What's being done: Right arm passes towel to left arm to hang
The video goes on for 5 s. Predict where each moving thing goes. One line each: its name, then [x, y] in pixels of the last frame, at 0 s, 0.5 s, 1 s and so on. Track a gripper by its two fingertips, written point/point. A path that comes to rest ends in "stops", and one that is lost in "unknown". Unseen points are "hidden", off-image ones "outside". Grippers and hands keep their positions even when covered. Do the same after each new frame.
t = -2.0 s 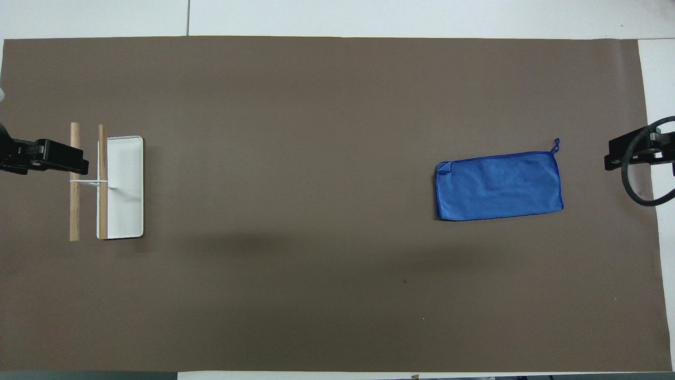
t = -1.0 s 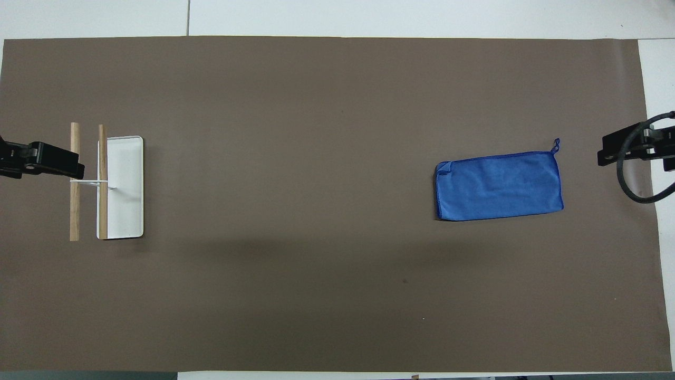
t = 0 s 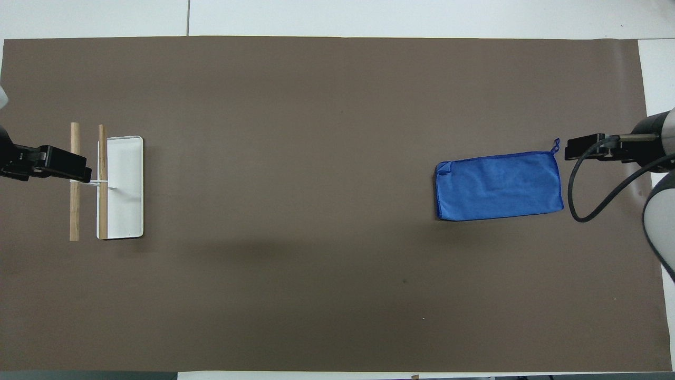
blue towel: [500, 186] [500, 186] [500, 186] [500, 186] [500, 186] [501, 184] [487, 168] [429, 148] [335, 148] [267, 150] [257, 152]
robot's left gripper: [84, 174]/[26, 174] [83, 175]/[24, 175] [79, 180]/[20, 179] [78, 176]/[18, 177] [82, 164]/[24, 164] [84, 166]/[26, 164] [82, 168]/[24, 166] [104, 172]/[52, 176] [201, 156]/[164, 187] [235, 144]/[217, 191] [243, 137]/[237, 183]
robot's right gripper: [619, 157]/[566, 155] [569, 172]/[526, 173] [543, 181]/[505, 181] [535, 184]/[499, 187] [523, 183]/[506, 185] [520, 182]/[517, 182] [525, 158]/[521, 158] [443, 137]/[440, 135] [334, 141]/[331, 138] [281, 142]/[280, 138] [270, 142]/[269, 138]

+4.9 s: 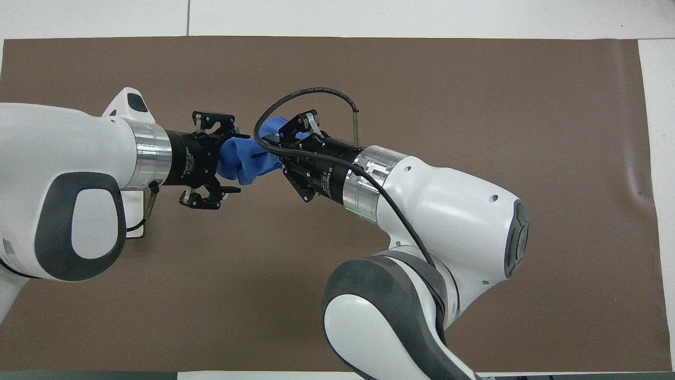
blue towel: [256, 153] [258, 150] [253, 150] [213, 159] [168, 168] [126, 167] [92, 166] [77, 169] [79, 172] [82, 175] [95, 173]
robot's left gripper: [243, 136]/[235, 185] [242, 151]/[241, 167] [228, 149]/[228, 150] [188, 137]/[188, 138] [127, 144]/[127, 145] [83, 153]/[83, 154] [32, 144]/[32, 145] [10, 158]/[10, 159] [9, 171]/[10, 172] [12, 182]/[12, 185] [17, 157]/[17, 194]
robot's right gripper: [269, 143]/[269, 139] [270, 142]/[270, 138] [272, 141]/[271, 136] [324, 130]/[318, 89] [410, 125]/[394, 89] [469, 140]/[434, 125] [529, 150]/[483, 145] [614, 160]/[560, 152] [668, 165]/[605, 159] [671, 174]/[606, 168] [665, 172]/[602, 167]

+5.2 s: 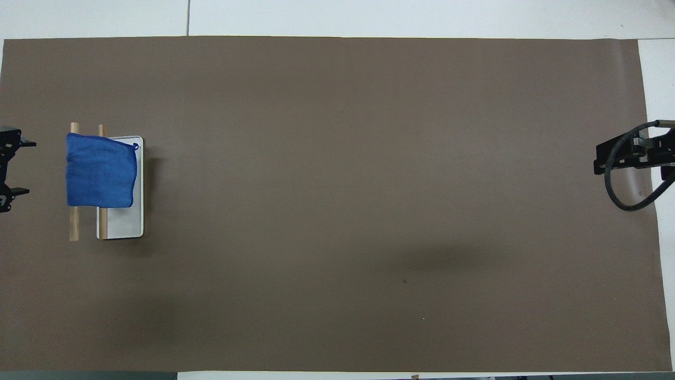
robot's left gripper: [26, 144]/[20, 187] [67, 143]/[28, 167] [106, 147]/[57, 160] [110, 150]/[56, 161] [108, 160]/[54, 168] [102, 165]/[47, 168] [95, 166]/[39, 167] [96, 168]/[41, 169] [100, 171]/[44, 171] [96, 171]/[39, 171] [92, 171]/[35, 172]

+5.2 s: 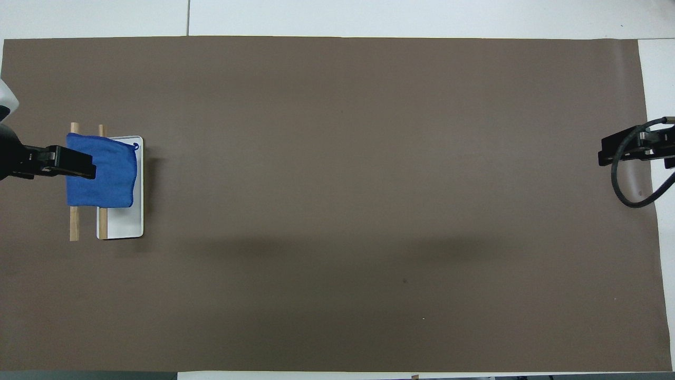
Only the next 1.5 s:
robot's left gripper: [89, 171]/[31, 172] [86, 170]/[28, 171] [97, 159]/[42, 160] [96, 160]/[40, 161]

